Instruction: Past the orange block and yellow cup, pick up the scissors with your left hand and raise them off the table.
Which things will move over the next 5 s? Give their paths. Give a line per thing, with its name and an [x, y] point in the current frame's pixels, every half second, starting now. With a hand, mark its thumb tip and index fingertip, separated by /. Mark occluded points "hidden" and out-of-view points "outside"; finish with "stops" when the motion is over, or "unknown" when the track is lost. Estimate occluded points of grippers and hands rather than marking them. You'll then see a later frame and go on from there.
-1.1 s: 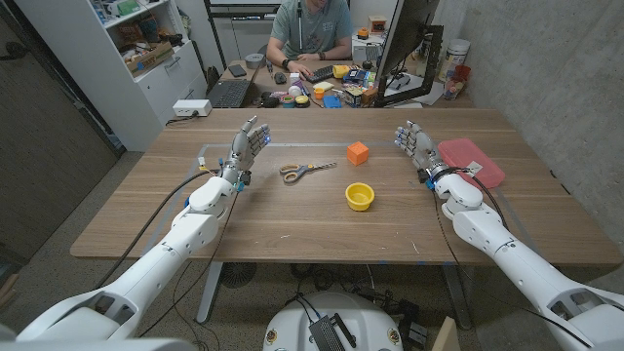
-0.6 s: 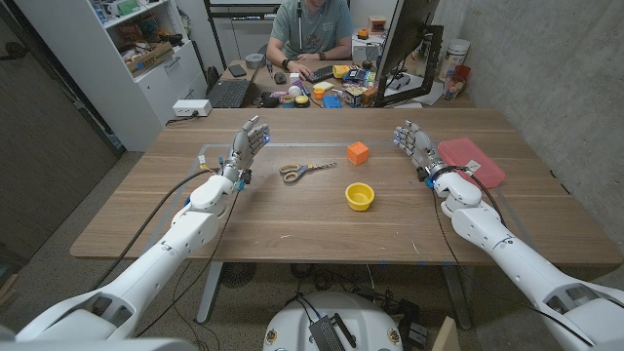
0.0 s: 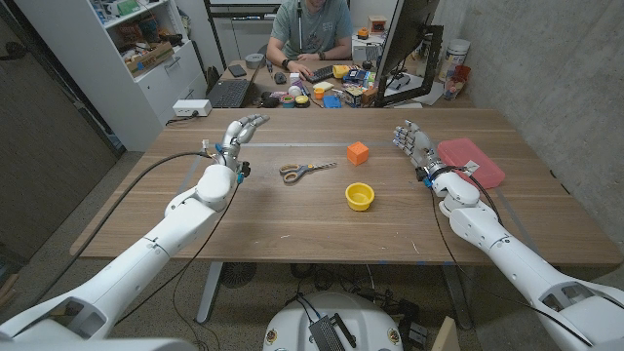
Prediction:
left robot hand: [268, 118]/[260, 116] [270, 127]/[262, 122] [272, 135]/[264, 128] [273, 142]/[264, 133] [278, 148]/[267, 137] [291, 155]/[278, 141] [297, 160]/[286, 146] [300, 163]/[290, 151] [304, 168]/[295, 156] [309, 173]/[299, 160] [309, 173]/[301, 161]
right robot hand: [406, 121]/[397, 128] [405, 119]/[396, 125] [405, 116]/[395, 123] [405, 112]/[395, 119] [406, 103]/[395, 110] [406, 93]/[395, 99] [407, 84]/[397, 91] [410, 78]/[399, 85] [413, 76]/[402, 82] [418, 78]/[407, 84] [424, 81]/[412, 88]

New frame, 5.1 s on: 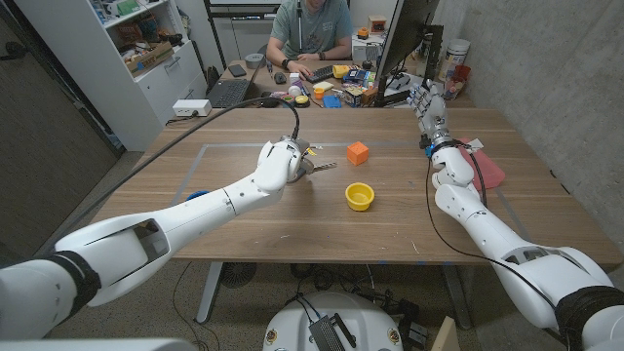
scissors with grey and yellow handles: [303, 172] [303, 172] [303, 172] [302, 171] [299, 171] [297, 170] [298, 168] [298, 165] [298, 159] [296, 138] [293, 105]
left robot hand: [309, 174]/[301, 162] [308, 175]/[301, 163] [306, 175]/[301, 164] [305, 174]/[301, 165] [304, 173]/[301, 165] [303, 172]/[300, 164] [303, 168]/[300, 161] [303, 165]/[300, 158] [302, 158]/[300, 152] [300, 137]/[298, 130] [301, 105]/[296, 97]
right robot hand: [425, 82]/[413, 89] [429, 84]/[417, 89] [432, 87]/[419, 91] [434, 90]/[420, 95] [437, 93]/[423, 98] [441, 95]/[426, 99] [442, 95]/[427, 99] [444, 95]/[428, 99] [445, 94]/[429, 99] [445, 91]/[429, 96] [445, 87]/[429, 92]

